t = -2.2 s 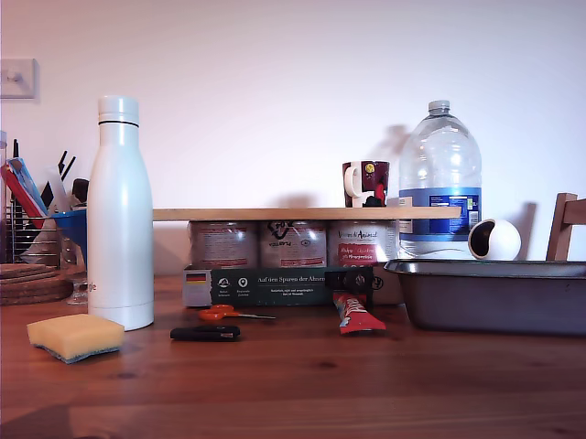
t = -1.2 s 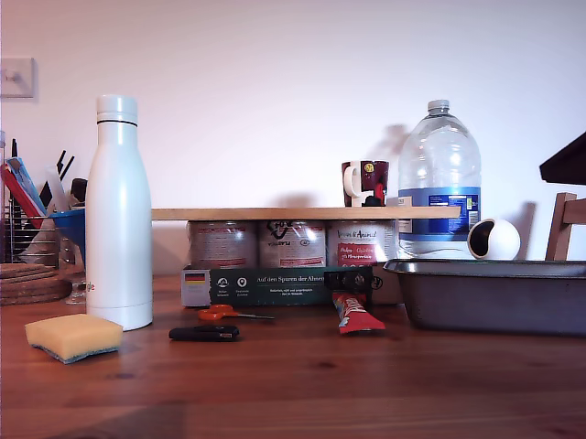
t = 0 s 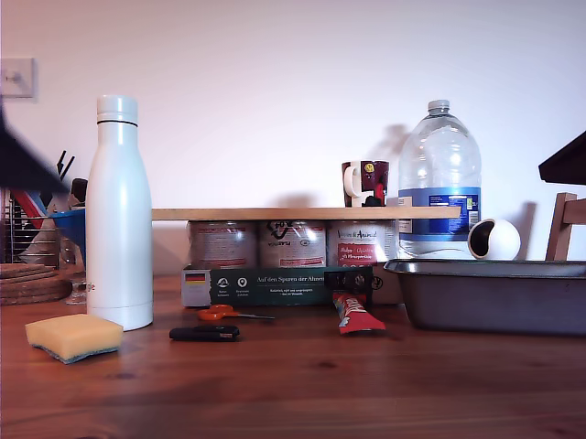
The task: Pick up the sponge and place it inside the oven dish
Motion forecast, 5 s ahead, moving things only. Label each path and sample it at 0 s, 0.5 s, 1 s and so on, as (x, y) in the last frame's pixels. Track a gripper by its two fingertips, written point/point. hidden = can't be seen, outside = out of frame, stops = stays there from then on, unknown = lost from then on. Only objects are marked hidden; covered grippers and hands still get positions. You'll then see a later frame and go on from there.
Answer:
left gripper: (0, 229)/(69, 191) (20, 276)/(63, 233) (36, 299)/(79, 258) (56, 300)/(103, 263) (74, 302)/(119, 262) (61, 322)/(117, 271) (36, 346)/(105, 295) (34, 354)/(105, 307) (31, 362)/(105, 319) (33, 366)/(104, 330) (53, 360)/(101, 332)
right gripper: (541, 178)/(538, 166) (542, 180)/(539, 167) (543, 185)/(540, 172) (545, 192)/(542, 179) (538, 189)/(534, 175) (498, 156)/(493, 138) (495, 157)/(489, 138) (496, 160)/(490, 141) (496, 164)/(491, 144) stops

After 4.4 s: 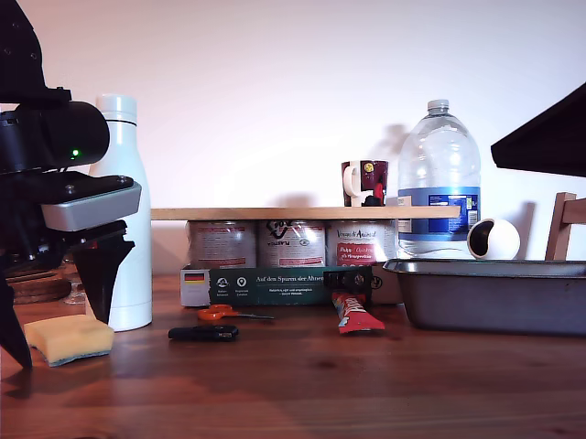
yellow sponge: (69, 339) (74, 337) (80, 335) (89, 315) (112, 219) (239, 129) (328, 155) (412, 160) (468, 187) (478, 215) (495, 226)
left gripper: (29, 368)/(104, 329) (49, 361)/(102, 332) (69, 355)/(99, 334) (91, 329)/(103, 316) (127, 225)/(134, 213) (261, 124)/(265, 115) (348, 146)/(349, 138) (433, 145)/(429, 138) (490, 171)/(485, 165) (504, 195)/(492, 188) (528, 197)/(504, 189)
right gripper: (497, 166)/(492, 146) (497, 166)/(492, 146) (497, 166)/(492, 146) (497, 166)/(492, 146) (497, 166)/(492, 146) (548, 185)/(544, 171) outside outside outside outside outside

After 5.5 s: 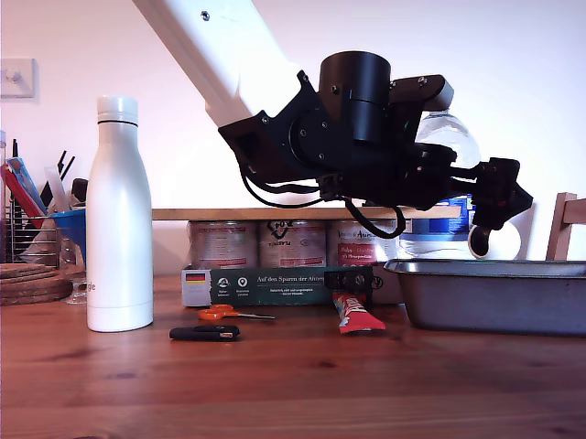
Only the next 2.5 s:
left gripper: (532, 200)/(483, 188) (498, 193)/(447, 186) (400, 172)/(367, 164) (301, 151)/(288, 142) (202, 130)/(209, 121) (83, 189)/(92, 186)

